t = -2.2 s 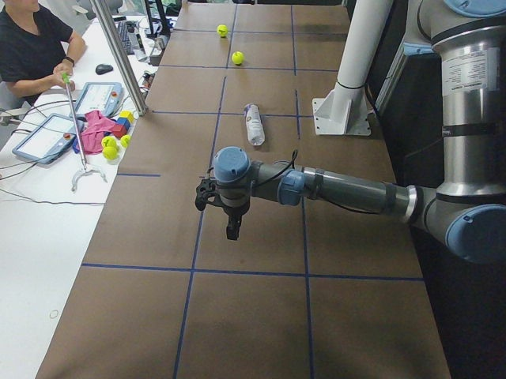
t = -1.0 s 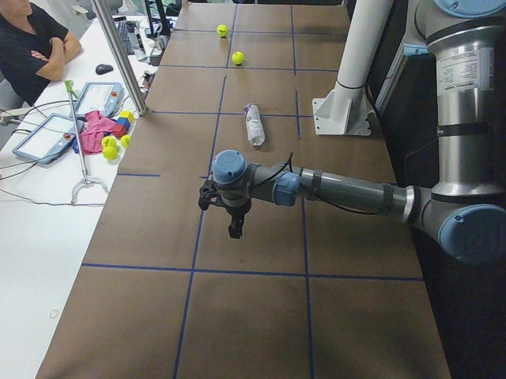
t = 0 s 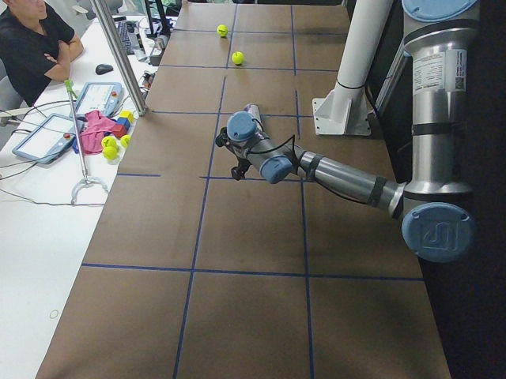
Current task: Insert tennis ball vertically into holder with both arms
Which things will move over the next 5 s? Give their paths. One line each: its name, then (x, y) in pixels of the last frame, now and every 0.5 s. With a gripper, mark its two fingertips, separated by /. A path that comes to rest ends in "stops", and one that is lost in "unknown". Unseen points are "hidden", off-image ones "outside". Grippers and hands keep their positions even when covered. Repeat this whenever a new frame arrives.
robot's left gripper: (243, 177)/(259, 159) (242, 136)/(260, 123) (252, 115)/(269, 105) (248, 99)/(265, 96) (235, 95)/(252, 96) (233, 97)/(250, 100) (237, 102)/(254, 105) (240, 101)/(256, 104) (244, 105)/(261, 107) (246, 108)/(263, 110) (244, 109)/(261, 112)

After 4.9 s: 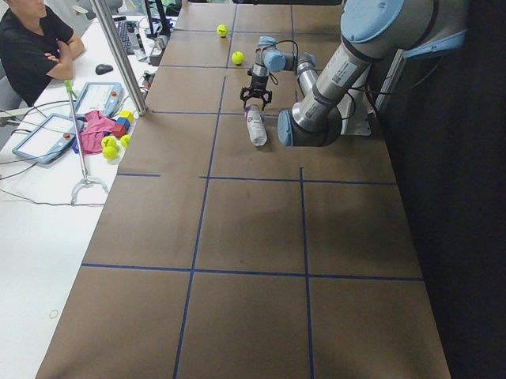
clear tennis ball can: (255, 126) (255, 126) (255, 126) (255, 121) (254, 105) (252, 89) (253, 88) (254, 88) (255, 88) (254, 90) (253, 93)
robot's left gripper: (245, 109)/(262, 111) (242, 111)/(259, 114) (242, 114)/(258, 116) (243, 116)/(256, 118) (243, 106)/(254, 107) (242, 74)/(252, 76) (238, 62)/(249, 61) (243, 67)/(255, 64) (246, 73)/(258, 70) (245, 75)/(258, 73) (244, 79)/(256, 77)
robot's right gripper: (256, 5)/(255, 2) (257, 5)/(255, 2) (257, 6)/(255, 2) (257, 6)/(255, 3) (257, 6)/(255, 3) (257, 6)/(255, 3) (254, 2)/outside outside (236, 3)/(238, 1) (234, 21)/(237, 17) (235, 37)/(237, 31)

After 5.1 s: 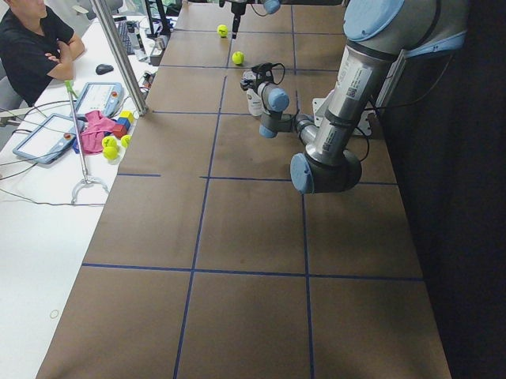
yellow tennis ball: (237, 58) (237, 58) (237, 58) (237, 55) (235, 46) (239, 47) (248, 55) (250, 62) (249, 69) (250, 74) (250, 75)
robot's right gripper: (235, 38)/(236, 32) (234, 51)/(235, 43) (237, 62)/(239, 53) (238, 65)/(238, 58) (233, 54)/(234, 48) (240, 45)/(245, 41) (249, 57)/(254, 54) (247, 68)/(253, 64) (245, 74)/(250, 70) (245, 75)/(252, 69) (235, 56)/(244, 51)

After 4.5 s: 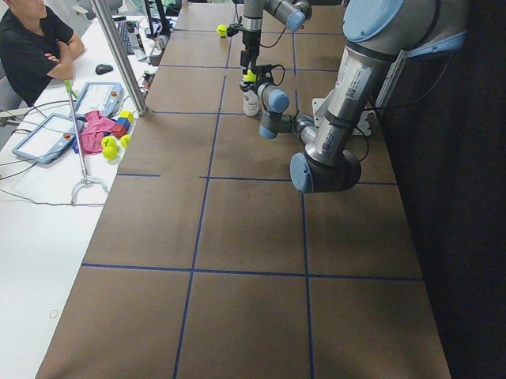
robot's right gripper: (244, 75)/(252, 68) (233, 54)/(242, 48) (221, 31)/(227, 25) (220, 26)/(225, 18) (222, 22)/(223, 14) (225, 22)/(225, 13) (225, 25)/(224, 16) (225, 27)/(224, 20) (226, 32)/(224, 24) (226, 34)/(224, 26) (222, 34)/(221, 28)

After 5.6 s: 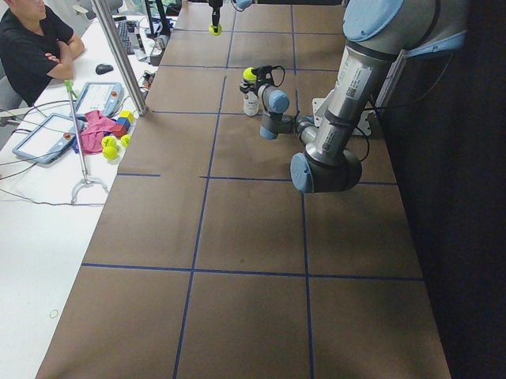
yellow tennis ball: (250, 75) (250, 82) (250, 93) (250, 103) (250, 107) (250, 107) hidden hidden hidden hidden (250, 107)
yellow tennis ball: (215, 29) (229, 38) (236, 49) (243, 60) (246, 67) (250, 93) stops
robot's left gripper: (243, 83)/(259, 79) (243, 83)/(258, 80) (243, 83)/(258, 80) (243, 84)/(258, 80) (243, 84)/(258, 80) (243, 84)/(258, 80) (236, 83)/(253, 79) (233, 95)/(251, 92) (230, 104)/(249, 100) (196, 118)/(215, 114) (165, 150)/(183, 142)
robot's right gripper: (217, 32)/(218, 28) (242, 42)/(245, 38) (249, 55)/(253, 51) (244, 63)/(249, 59) (244, 71)/(249, 66) (244, 71)/(251, 64) (237, 61)/(245, 55) (230, 40)/(235, 34) (224, 27)/(227, 19) (218, 12)/(219, 4) (223, 1)/outside

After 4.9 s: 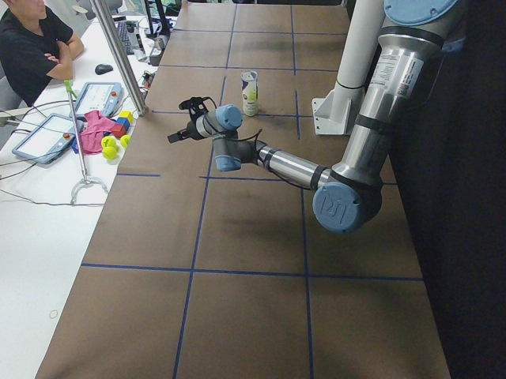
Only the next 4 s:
robot's left gripper: (170, 141)/(188, 134) (157, 184)/(174, 170) (175, 219)/(184, 197) (189, 230)/(195, 205) (205, 239)/(211, 213) (217, 244)/(220, 218) (226, 249)/(228, 222) stops
robot's right gripper: (222, 3)/outside (228, 0)/outside (230, 2)/outside (235, 4)/outside (237, 5)/outside stops

